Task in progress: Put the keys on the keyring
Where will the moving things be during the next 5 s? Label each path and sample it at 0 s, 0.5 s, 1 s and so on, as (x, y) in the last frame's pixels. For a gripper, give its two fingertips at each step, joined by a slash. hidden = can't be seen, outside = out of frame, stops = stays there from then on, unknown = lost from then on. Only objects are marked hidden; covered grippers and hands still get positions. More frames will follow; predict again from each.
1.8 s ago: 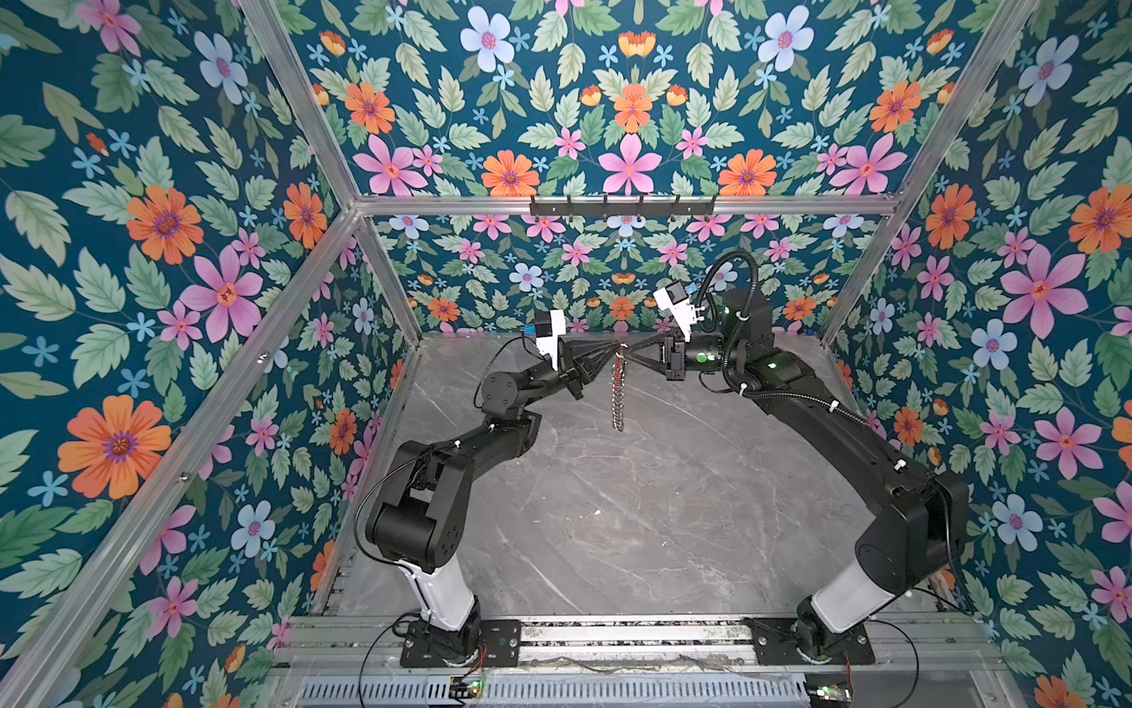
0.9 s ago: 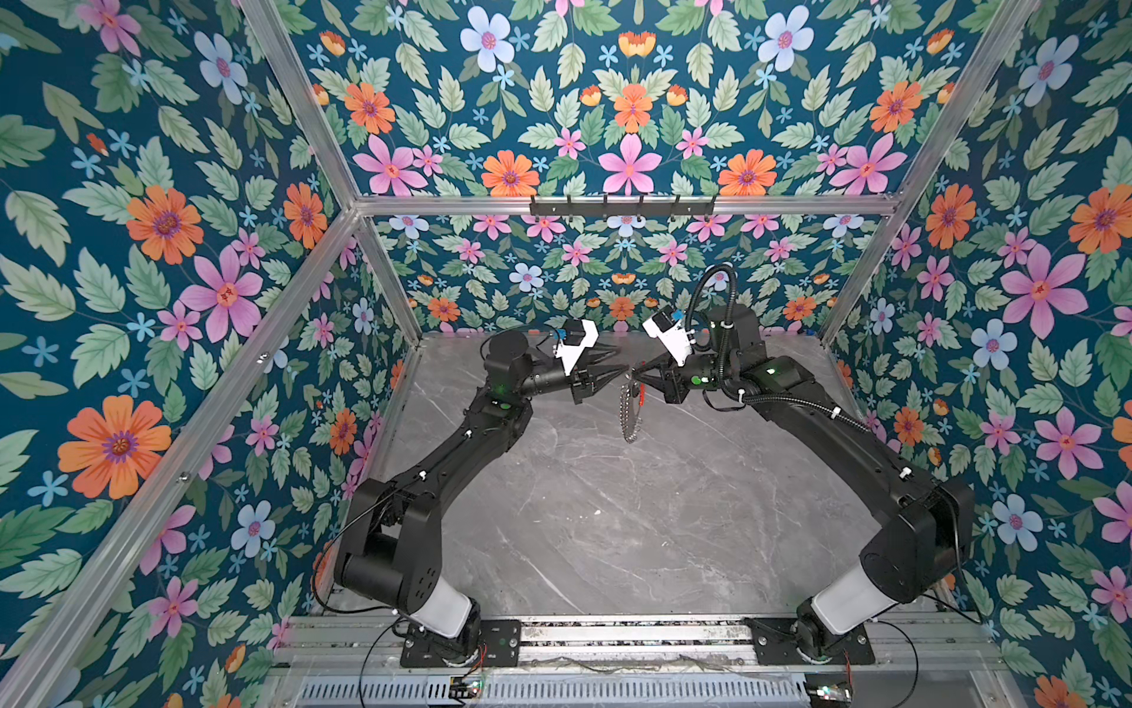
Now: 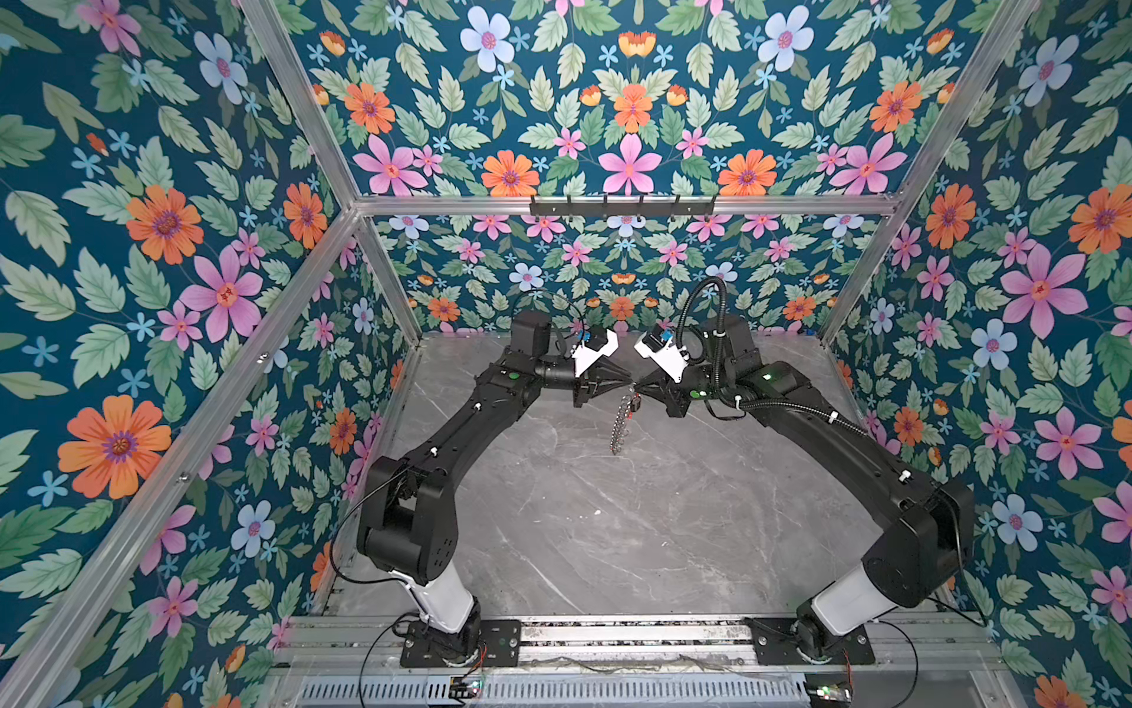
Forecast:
metal keyring holder with red handle: (624, 419) (626, 420) (628, 421) (625, 421) (624, 423) (626, 421) (634, 392) stops
key with black tag: (635, 400) (635, 401) (635, 402) (634, 404) (633, 405) (635, 400) (632, 370) (631, 363) stops
robot's left gripper: (632, 376)/(633, 381) (633, 374)/(634, 384) (631, 374)/(632, 385) (629, 376)/(631, 386) (632, 378)/(633, 388) (634, 387)/(634, 387) (629, 361)/(629, 362) (628, 350)/(628, 350) stops
robot's right gripper: (635, 388)/(635, 387) (634, 389)/(635, 389) (635, 390)/(635, 389) (635, 390)/(635, 389) (635, 390)/(635, 389) (635, 389)/(636, 387) (658, 365)/(666, 359) (645, 351)/(649, 345) (639, 350)/(640, 348) (633, 353)/(633, 353) (645, 352)/(650, 347)

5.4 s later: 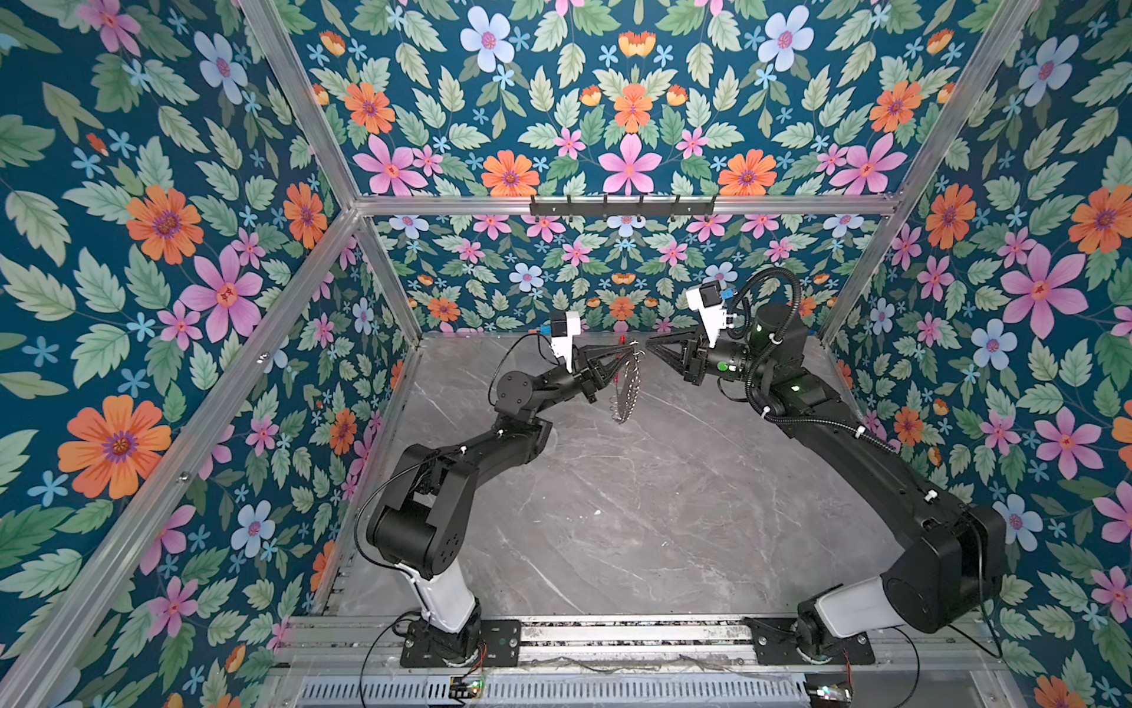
metal keyring holder with red handle: (626, 386) (627, 386) (629, 388) (633, 393) (633, 405) (628, 413) (627, 414) (627, 418) (627, 406) (629, 393) (630, 386)
key with black tag: (637, 361) (635, 362) (636, 363) (639, 362) (638, 373) (635, 384) (633, 386) (633, 387) (634, 381) (636, 372) (634, 364)
robot's left gripper: (632, 348)/(632, 348) (632, 349)/(632, 349) (633, 350)/(634, 350) (632, 348)/(633, 351) (625, 354)/(629, 363) (627, 373)/(630, 382) (630, 377)/(631, 382) (631, 381)/(631, 382) (629, 377)/(629, 377) (626, 354)/(626, 354) (626, 347)/(626, 347)
robot's right gripper: (647, 343)/(649, 340) (641, 348)/(643, 346) (639, 347)/(641, 345) (639, 346)/(639, 346) (633, 366)/(634, 365) (634, 379)/(634, 378) (631, 379)/(631, 378) (629, 378)/(630, 378) (634, 375)/(642, 363) (650, 355)/(657, 346) (640, 350)/(644, 342)

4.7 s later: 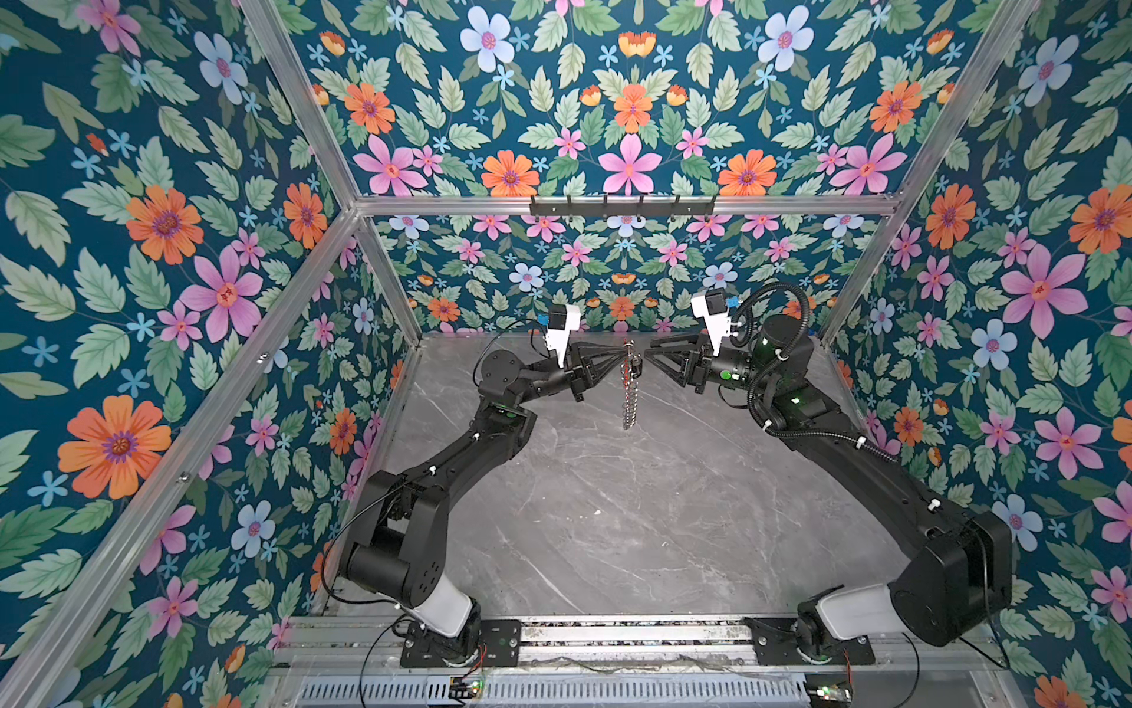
metal keyring holder with red handle: (630, 389) (630, 384) (618, 379) (619, 358) (624, 373) (630, 386) (628, 366) (631, 389) (637, 409) (633, 392) (632, 394)
robot's right gripper: (646, 352)/(652, 343) (636, 353)/(638, 348) (634, 353)/(634, 352) (628, 352)/(628, 351) (650, 355)/(654, 348) (641, 342)/(644, 337) (640, 337)/(640, 336) (641, 341)/(641, 340) (640, 363)/(640, 362) stops

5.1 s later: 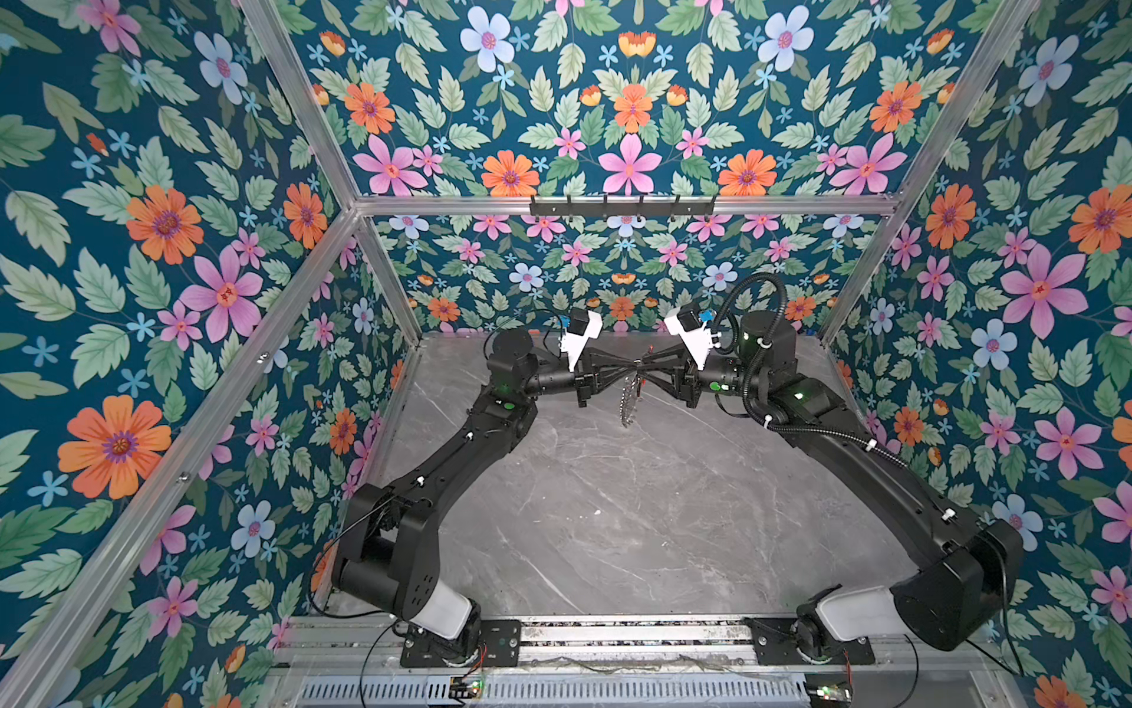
metal keyring holder with red handle: (631, 395) (627, 389) (623, 383) (610, 365) (628, 383) (639, 388) (639, 389) (639, 391) (631, 400) (613, 408) (613, 415)
key with black tag: (637, 386) (635, 377) (633, 369) (628, 359) (636, 363) (646, 362) (648, 362) (649, 363) (646, 372) (621, 383) (632, 399)
robot's left gripper: (635, 365)/(635, 365) (627, 343)/(627, 344) (626, 338)/(626, 338) (626, 333)/(626, 333) (630, 339)/(630, 339) (633, 344)/(633, 344) (633, 343)/(633, 344) (634, 346)/(634, 346) (616, 357)/(627, 372) (560, 373)/(595, 382) (535, 391)/(575, 396)
robot's right gripper: (638, 369)/(643, 360) (649, 369)/(655, 359) (627, 365)/(633, 353) (619, 354)/(620, 353) (632, 360)/(633, 358) (650, 353)/(651, 352) (646, 357)/(647, 356) (648, 357)/(649, 356) (649, 368)/(650, 367) (621, 383)/(622, 382) (627, 404)/(628, 403)

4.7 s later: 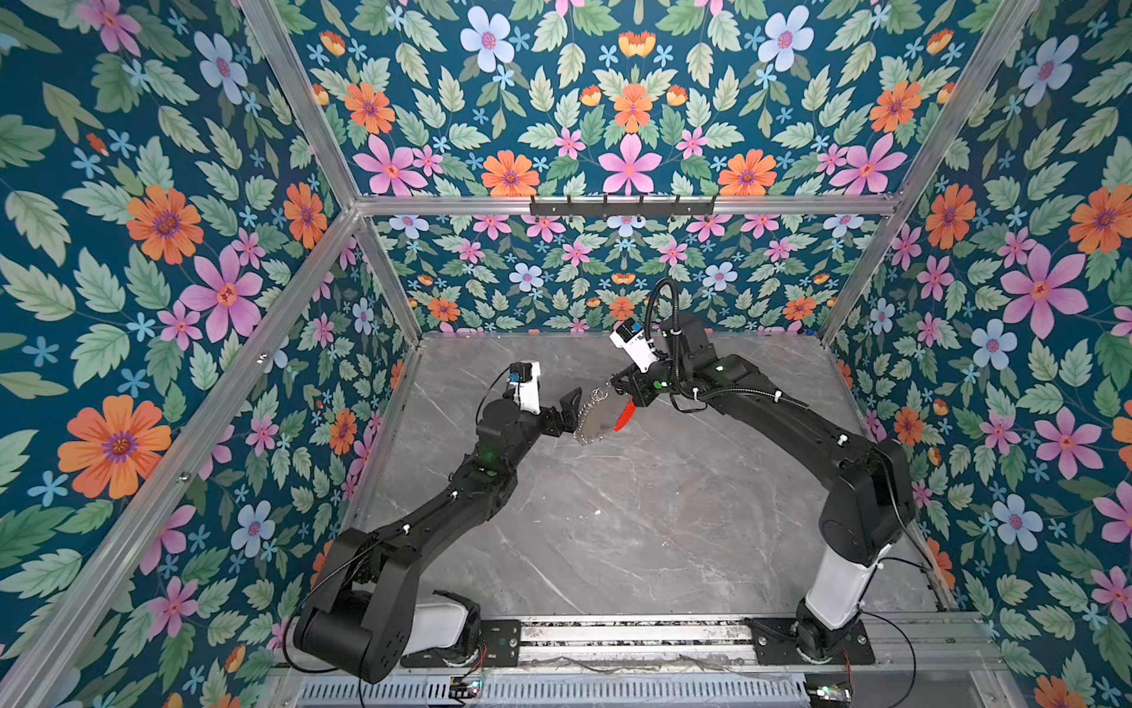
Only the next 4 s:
metal keyring holder with red handle: (605, 412) (619, 416) (631, 421) stops
key with black tag: (614, 382) (644, 410) (670, 434) stops
robot's left gripper: (540, 385)/(579, 391) (537, 393)/(577, 398) (538, 396)/(576, 400) (524, 396)/(566, 398) (477, 423)/(523, 421) (456, 447)/(501, 444) (448, 441)/(494, 434) (438, 434)/(482, 425) (441, 433)/(485, 425)
robot's right gripper: (612, 382)/(613, 381) (644, 411)/(645, 411) (667, 429)/(669, 429) (672, 415)/(692, 408) (754, 426)/(796, 424) (768, 433)/(814, 440) (762, 437)/(808, 444) stops

